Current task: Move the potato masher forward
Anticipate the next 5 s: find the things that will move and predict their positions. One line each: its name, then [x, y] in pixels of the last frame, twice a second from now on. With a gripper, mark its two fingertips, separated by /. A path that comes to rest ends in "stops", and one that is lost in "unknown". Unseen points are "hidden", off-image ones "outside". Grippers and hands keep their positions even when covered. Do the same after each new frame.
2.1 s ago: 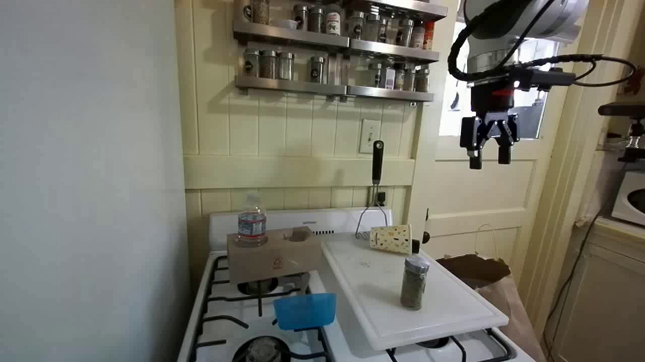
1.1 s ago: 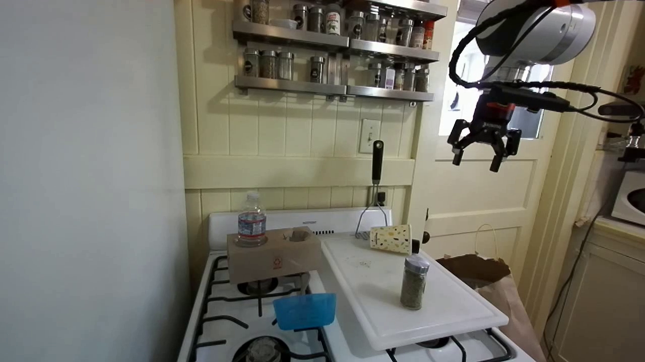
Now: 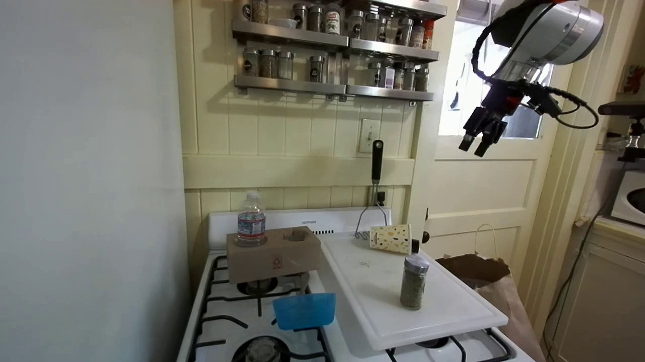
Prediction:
gripper: [479, 157]/[465, 153] [472, 158]/[459, 153] [454, 154]/[446, 151] [431, 168]/[434, 165] [424, 190]/[431, 186] [416, 188]/[422, 187] [398, 177]/[402, 183] [399, 182]/[401, 190] [388, 184]/[386, 191] [383, 177]/[376, 181] [377, 162]/[371, 164]

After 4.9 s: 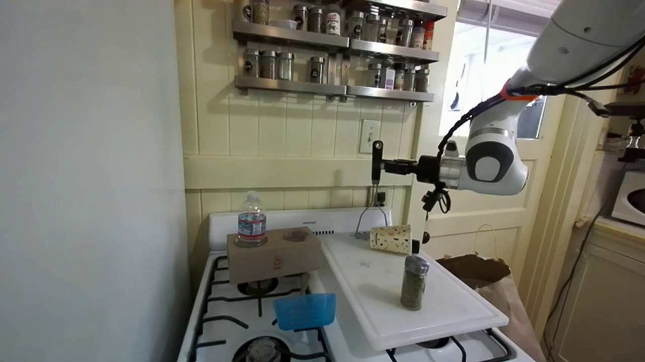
potato masher with black handle: [374, 190] [373, 180] [382, 150] [396, 125] [422, 110] [420, 107] [403, 109] [413, 132] [419, 166] [416, 189] [413, 205]
gripper: [379, 164]/[372, 166] [373, 161]/[370, 162] [390, 114]/[386, 115] [396, 97]/[394, 97] [429, 54]/[436, 52] [440, 72]/[446, 77] [406, 61]/[413, 63] [425, 89]/[430, 87] [427, 126]/[427, 124] [426, 153]/[423, 151] [416, 166]/[413, 166]

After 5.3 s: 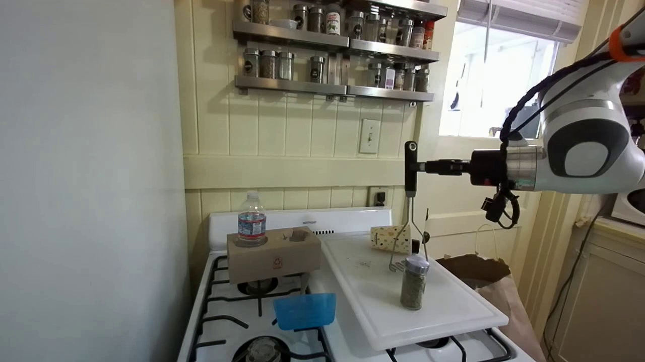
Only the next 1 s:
gripper: [411, 169]/[408, 169] [415, 166]/[407, 166] [443, 161]/[430, 163]

